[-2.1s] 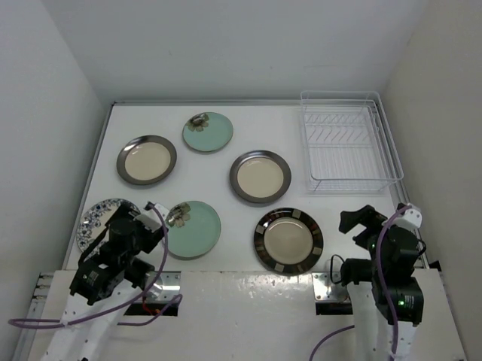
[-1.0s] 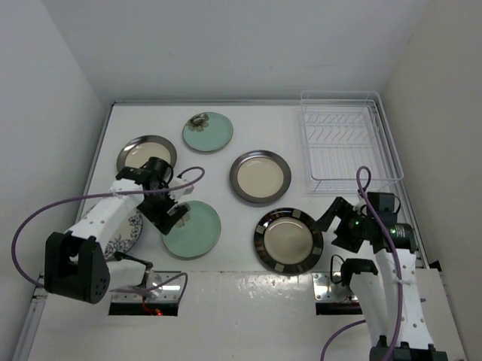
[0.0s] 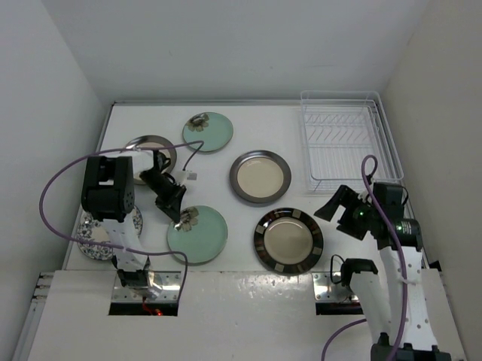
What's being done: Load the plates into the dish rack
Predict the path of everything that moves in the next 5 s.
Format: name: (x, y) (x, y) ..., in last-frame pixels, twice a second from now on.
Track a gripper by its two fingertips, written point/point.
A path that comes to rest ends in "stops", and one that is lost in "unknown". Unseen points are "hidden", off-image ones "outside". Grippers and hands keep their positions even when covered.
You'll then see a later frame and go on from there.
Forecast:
green plate with flower: (197, 235) (204, 206) (211, 188) (219, 185) (223, 186) (223, 186) (223, 186) (228, 177) (238, 161) (254, 129) (296, 94)
robot's left gripper: (178, 221)/(179, 222) (187, 183)/(188, 184) (196, 174)/(196, 174) (205, 162)/(205, 162) (211, 163)/(212, 164) (213, 162)/(213, 163) (212, 161)/(212, 161) (207, 145)/(217, 163) (200, 133)/(213, 152) (189, 126)/(206, 144) (184, 119)/(203, 134)
robot's right gripper: (316, 214)/(337, 226) (296, 210)/(314, 210) (244, 197)/(264, 184) (244, 175)/(263, 159) (251, 166)/(266, 147) (238, 179)/(246, 162) (240, 173)/(240, 172) (245, 168)/(246, 166) (256, 148)/(257, 147) (266, 123)/(267, 122) (327, 80)/(329, 80)

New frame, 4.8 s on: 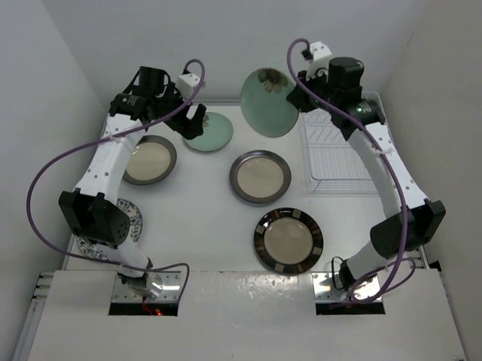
green plate with flower: (270, 102) (337, 82) (344, 92) (335, 103) (334, 108) (333, 120) stops
green plate with flower: (208, 132) (208, 132) (208, 132) (208, 132) (208, 132) (208, 132) (208, 132) (208, 132) (208, 132) (211, 132) (224, 133)
robot's left gripper: (184, 117)/(203, 132) (186, 129)/(205, 145) (195, 149)/(211, 168) (194, 149)/(211, 168) (187, 148)/(205, 165) (187, 149)/(205, 166) (185, 150)/(204, 166) (193, 134)/(209, 138) (188, 145)/(208, 142) (190, 146)/(207, 140) (203, 138)/(203, 138)
robot's right gripper: (290, 96)/(292, 95) (355, 80)/(357, 80) (360, 86)/(362, 86) (346, 98)/(347, 98) (347, 98)/(349, 98) (344, 113)/(345, 113) (340, 105)/(354, 104) (342, 88)/(367, 87) (331, 101)/(357, 97) (324, 101)/(349, 96) (313, 95)/(339, 87)

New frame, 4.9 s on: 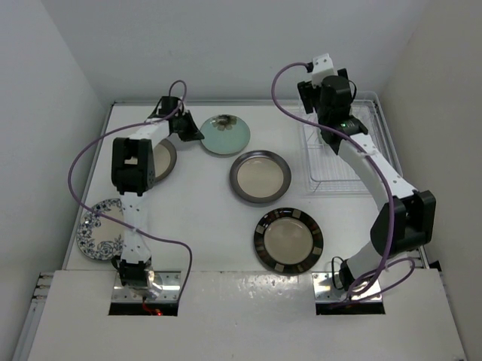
green plate with flower: (224, 135) (222, 123) (229, 116) (230, 120) (242, 119) (321, 78) (382, 74) (367, 103) (357, 111) (344, 118) (338, 121)
robot's left gripper: (202, 137)/(202, 137) (204, 111)/(204, 111) (208, 96)/(208, 96) (213, 101)/(213, 101) (208, 103)/(220, 98) (176, 101)/(194, 98) (172, 108)/(191, 106) stops
robot's right gripper: (314, 95)/(340, 87) (276, 109)/(299, 98) (252, 120)/(268, 121) (252, 118)/(253, 119) (261, 114)/(262, 114) (369, 66)/(370, 66) (407, 72)/(408, 72) (388, 90)/(389, 90) (370, 99)/(371, 98) (355, 98)/(356, 98) (354, 104)/(359, 102)

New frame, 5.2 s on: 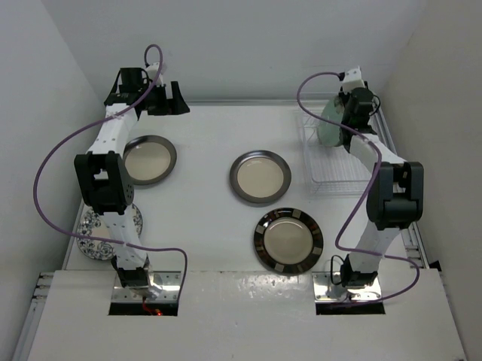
cream plate with grey rim: (147, 159) (147, 159) (147, 159) (151, 157) (164, 142) (179, 123) (200, 124) (221, 128) (292, 99) (378, 57) (373, 92)
robot's left gripper: (170, 110)/(190, 109) (166, 121)/(188, 129) (99, 164)/(121, 155) (125, 168)/(130, 165) (138, 146)/(139, 145) (157, 111)/(158, 111) (200, 109)/(200, 110) (202, 105)/(203, 106) (186, 96)/(198, 99) (172, 102)/(185, 103) (174, 106)/(187, 106)
robot's right gripper: (360, 96)/(368, 95) (342, 74)/(375, 65) (274, 130)/(296, 115) (265, 133)/(287, 115) (264, 132)/(285, 114) (257, 133)/(278, 117) (241, 122)/(258, 115) (244, 120)/(245, 120) (286, 100)/(287, 100) (403, 60)/(405, 60) (392, 94)/(393, 94)

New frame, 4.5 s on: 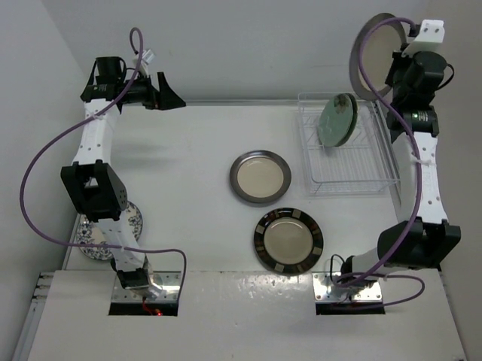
cream plate with grey rim: (378, 56) (373, 92) (365, 105) (358, 108) (352, 110) (352, 109) (352, 108) (355, 109) (354, 109) (355, 111) (356, 116)
robot's right gripper: (399, 59)/(401, 59) (393, 93)/(395, 92) (382, 98)/(383, 98) (369, 104)/(371, 104) (365, 105)/(367, 104) (361, 102)/(365, 102) (363, 102)/(366, 102) (369, 103)/(370, 103) (367, 103)/(369, 103) (371, 97)/(372, 96) (371, 96)/(372, 96)

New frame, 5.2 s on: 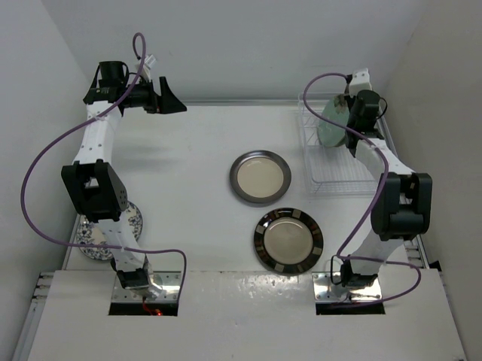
cream plate with grey rim: (355, 119) (355, 120) (358, 114) (366, 111) (364, 114) (367, 109) (362, 113) (358, 116) (354, 116) stops
robot's left gripper: (173, 107)/(187, 108) (172, 107)/(186, 109) (171, 108)/(186, 109) (171, 108)/(186, 109) (171, 108)/(186, 109) (171, 108)/(186, 109) (170, 107)/(185, 109) (171, 109)/(185, 111) (170, 110)/(185, 112) (176, 125)/(193, 131) (203, 159)/(216, 168)
robot's right gripper: (368, 101)/(370, 101) (366, 104)/(368, 104) (372, 96)/(374, 95) (386, 90)/(388, 90) (385, 95)/(386, 95) (390, 83)/(391, 83) (381, 95)/(383, 95) (374, 101)/(375, 101) (367, 96)/(380, 95) (371, 63)/(405, 64) (317, 143)/(344, 146)

